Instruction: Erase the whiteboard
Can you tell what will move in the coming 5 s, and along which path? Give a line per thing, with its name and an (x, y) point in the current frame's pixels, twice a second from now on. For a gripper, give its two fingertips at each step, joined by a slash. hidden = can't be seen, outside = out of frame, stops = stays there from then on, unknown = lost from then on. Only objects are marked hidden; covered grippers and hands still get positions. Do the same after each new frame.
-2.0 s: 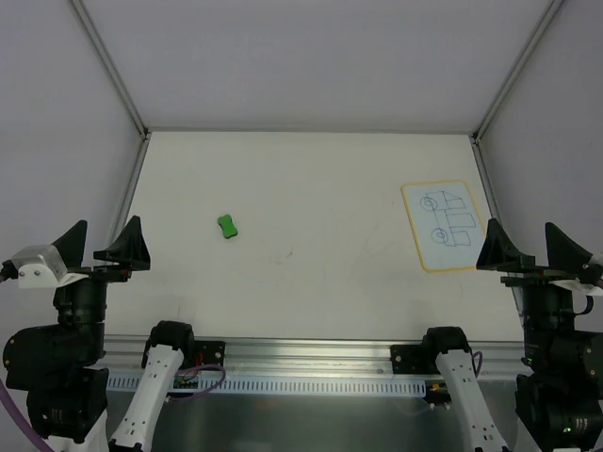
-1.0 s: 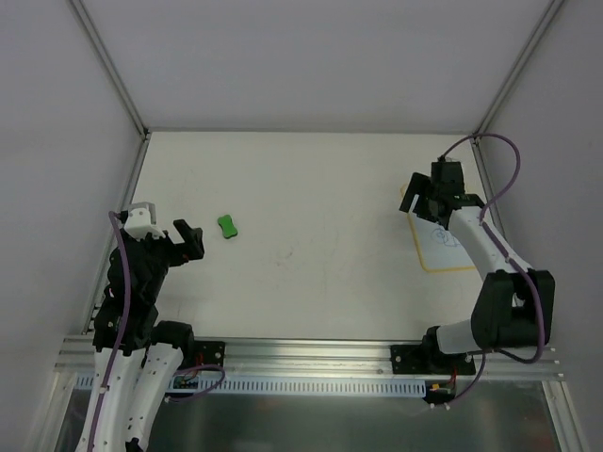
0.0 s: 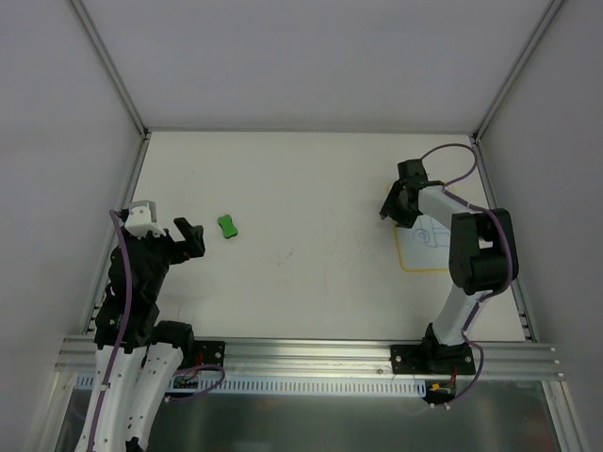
yellow-framed whiteboard: (427, 226) (347, 249) (318, 261) (318, 261) (318, 261) (316, 260) (309, 258) (309, 258) (309, 258) (305, 258) (302, 259)
robot's left gripper: (164, 230)/(200, 225) (164, 231)/(199, 225) (165, 232)/(201, 226) (168, 232)/(204, 227) (175, 234)/(209, 228) (175, 234)/(210, 228) (177, 234)/(211, 229) (183, 233)/(216, 226) (187, 235)/(219, 225) (194, 236)/(224, 222) (203, 230)/(232, 217)
robot's right gripper: (383, 217)/(396, 224) (302, 246)/(313, 248) (266, 249)/(280, 248) (350, 243)/(362, 244) (356, 267)/(364, 268) (344, 268)/(349, 268) (345, 258)/(351, 258) (346, 246)/(352, 246) (344, 245)/(349, 246) (339, 242)/(340, 243) (338, 242)/(338, 242)

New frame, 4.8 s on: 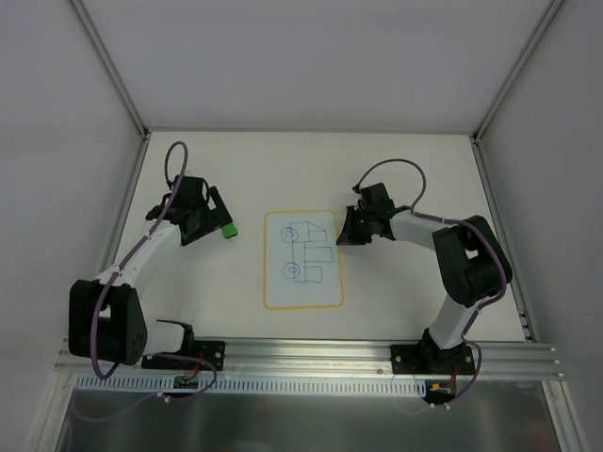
green bone-shaped eraser: (227, 226) (227, 226) (227, 226) (228, 226) (246, 226) (274, 226) (304, 234) (290, 228) (282, 239) (285, 233) (296, 228)
robot's left gripper: (198, 235)/(228, 221) (207, 230)/(233, 218) (216, 229)/(234, 222) (221, 228)/(232, 224) (243, 226)/(250, 226) (274, 227)/(280, 227) (308, 235)/(314, 237) (270, 224)/(276, 224) (286, 243)/(292, 245) (272, 231)/(278, 231) (301, 232)/(307, 233)

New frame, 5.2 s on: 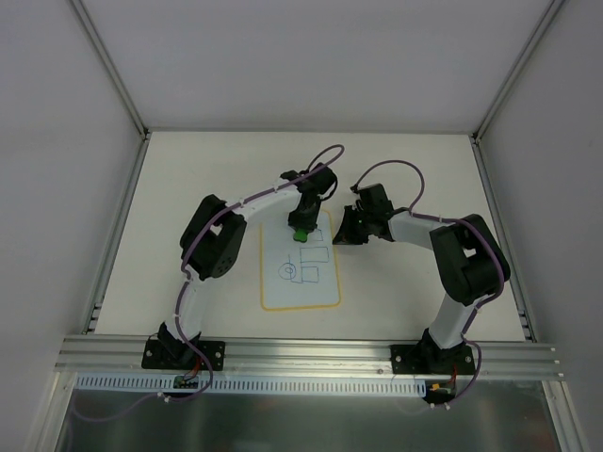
green bone-shaped eraser: (302, 230) (303, 226) (312, 231) (318, 242) (314, 254) (294, 245) (289, 264) (301, 272) (305, 278) (270, 267) (302, 278)
robot's left gripper: (299, 230)/(306, 232) (302, 228)/(308, 230) (311, 233)/(316, 236) (318, 245)/(324, 247) (310, 254)/(316, 256) (291, 244)/(298, 245) (286, 264)/(293, 266) (283, 268)/(289, 269) (300, 277)/(307, 278) (268, 267)/(275, 268) (301, 277)/(307, 279)

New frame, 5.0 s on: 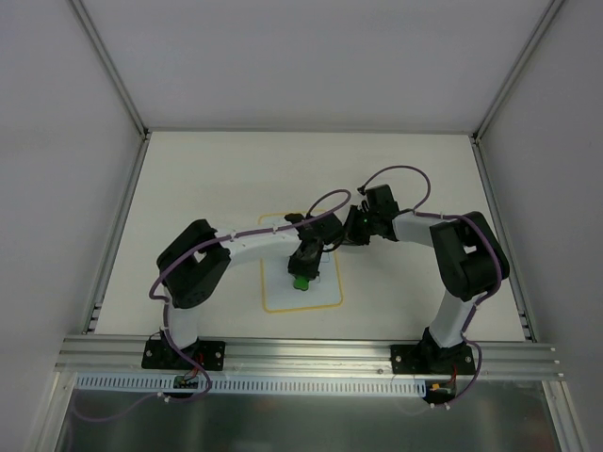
green bone-shaped eraser: (302, 278) (282, 258) (315, 263) (311, 258) stops
robot's left gripper: (301, 277)/(307, 279) (280, 258)/(287, 258) (312, 262)/(318, 264) (300, 252)/(325, 257) (262, 221)/(295, 218) (223, 267)/(255, 261) (226, 268)/(257, 262) (233, 267)/(259, 262) (249, 264)/(258, 262) (256, 260)/(259, 259) (258, 257)/(262, 256)
robot's right gripper: (335, 241)/(335, 241) (335, 241)/(335, 241) (335, 241)/(335, 241) (334, 241)/(335, 241) (343, 242)/(359, 245) (314, 251)/(336, 249) (305, 254)/(324, 254) (307, 255)/(319, 255) stops

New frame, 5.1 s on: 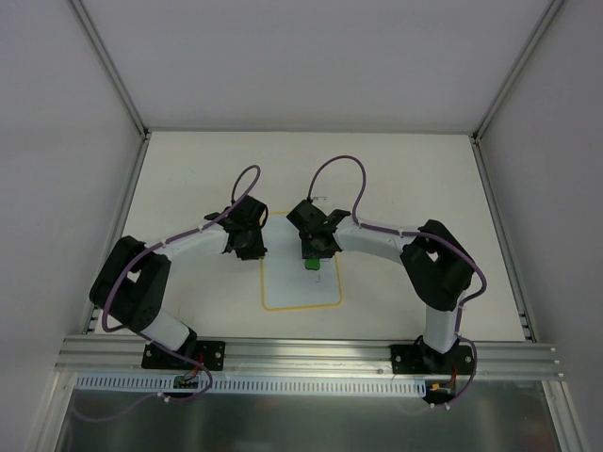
green bone-shaped eraser: (313, 258) (314, 256) (319, 244) (322, 244) (321, 269) (330, 251) (329, 253) (321, 276) (319, 266) (316, 252) (350, 245)
robot's right gripper: (309, 255)/(318, 255) (309, 255)/(318, 255) (317, 232)/(326, 233) (320, 246)/(328, 246) (315, 271)/(323, 270) (329, 242)/(337, 242) (328, 251)/(336, 251) (306, 282)/(314, 280) (336, 254)/(344, 254) (299, 255)/(307, 254) (345, 242)/(353, 243)

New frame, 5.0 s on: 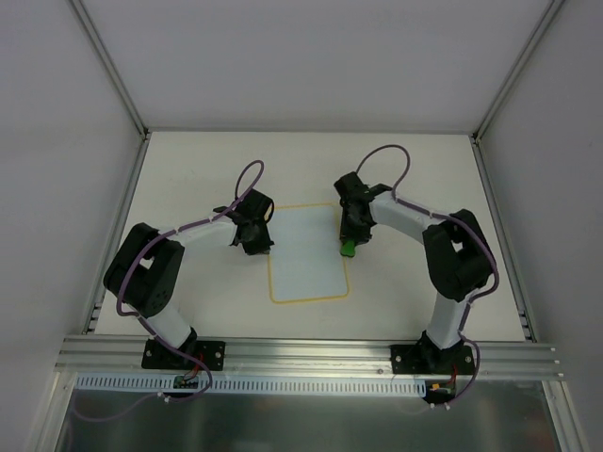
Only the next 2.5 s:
green bone-shaped eraser: (350, 245) (399, 234) stops
robot's left gripper: (267, 251)/(268, 251) (267, 251)/(268, 251) (255, 246)/(275, 241) (214, 188)/(251, 185) (121, 196)/(167, 191) (89, 214)/(137, 208)
robot's right gripper: (346, 242)/(353, 243) (396, 230)/(404, 233) (387, 228)/(414, 237) (444, 183)/(482, 195) (506, 206)/(557, 221) (504, 219)/(556, 232)

